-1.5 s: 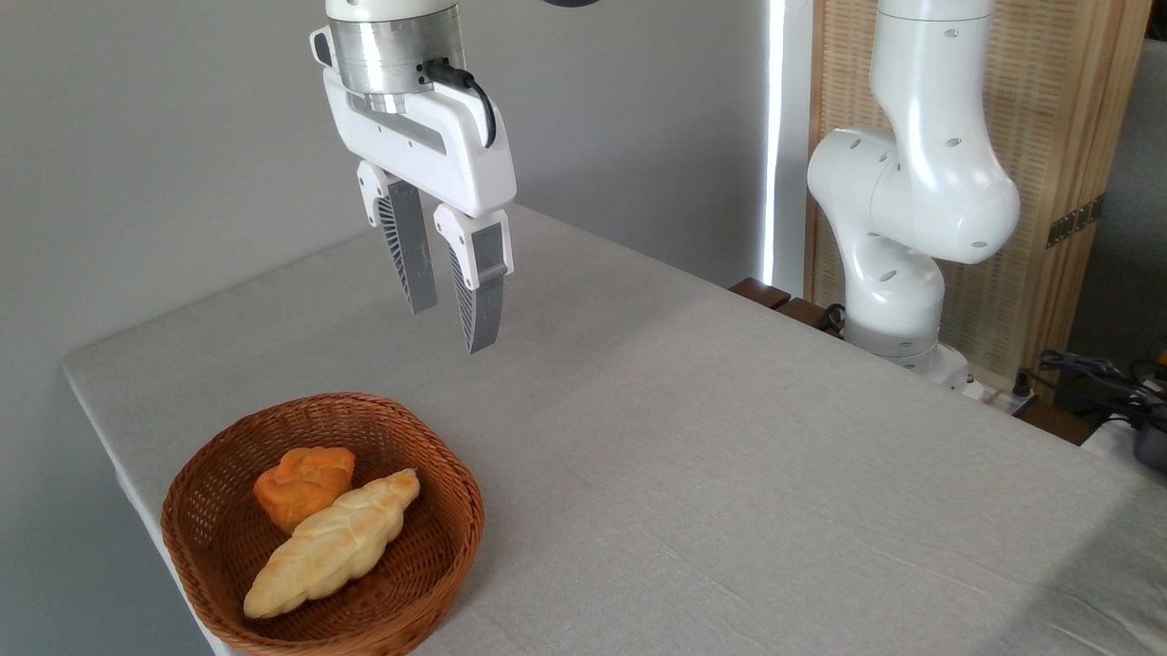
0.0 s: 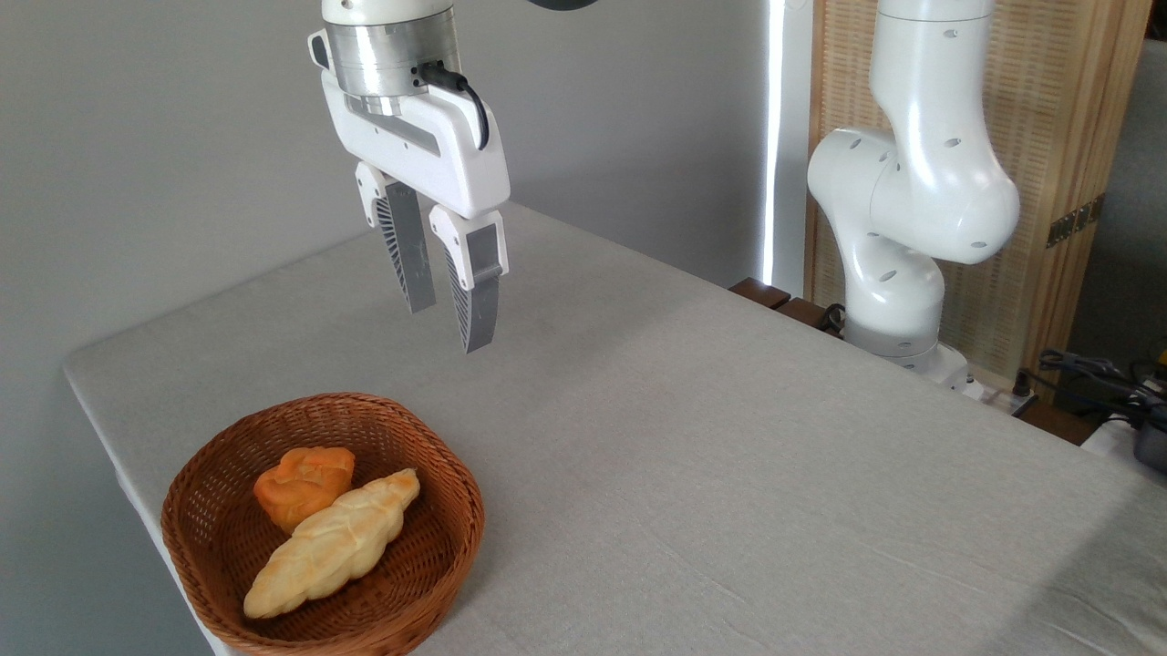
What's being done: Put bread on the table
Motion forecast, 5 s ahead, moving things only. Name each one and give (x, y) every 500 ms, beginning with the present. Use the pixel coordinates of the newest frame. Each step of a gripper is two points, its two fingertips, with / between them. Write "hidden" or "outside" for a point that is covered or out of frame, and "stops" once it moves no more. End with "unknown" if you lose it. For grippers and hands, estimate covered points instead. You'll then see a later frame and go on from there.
orange muffin-shaped bread: (304, 488) (304, 488) (304, 488) (304, 488) (304, 488) (303, 487) (301, 483) (295, 481) (335, 399) (429, 368) (490, 395)
robot gripper: (421, 310)/(478, 348) (421, 310)/(476, 348) (350, 329)/(394, 374) (314, 383)/(347, 432) (304, 436)/(329, 485) (299, 463)/(319, 512) (299, 465)/(317, 510) (295, 456)/(304, 492) (326, 377)/(352, 408) (411, 342)/(445, 371) (457, 344)/(494, 376)

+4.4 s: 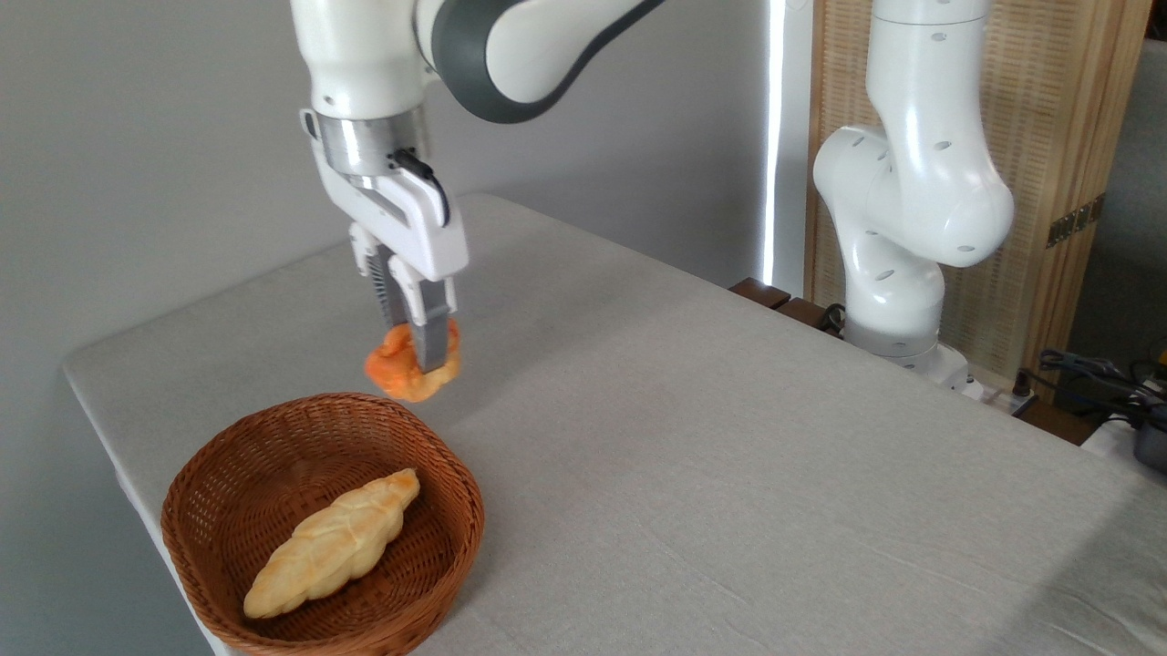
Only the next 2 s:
orange muffin-shaped bread: (414, 361) (489, 395) (494, 394) stops
robot gripper: (399, 341)/(432, 370) (459, 346)/(494, 377) (448, 334)/(492, 370) (437, 322)/(490, 363) (430, 315)/(489, 359)

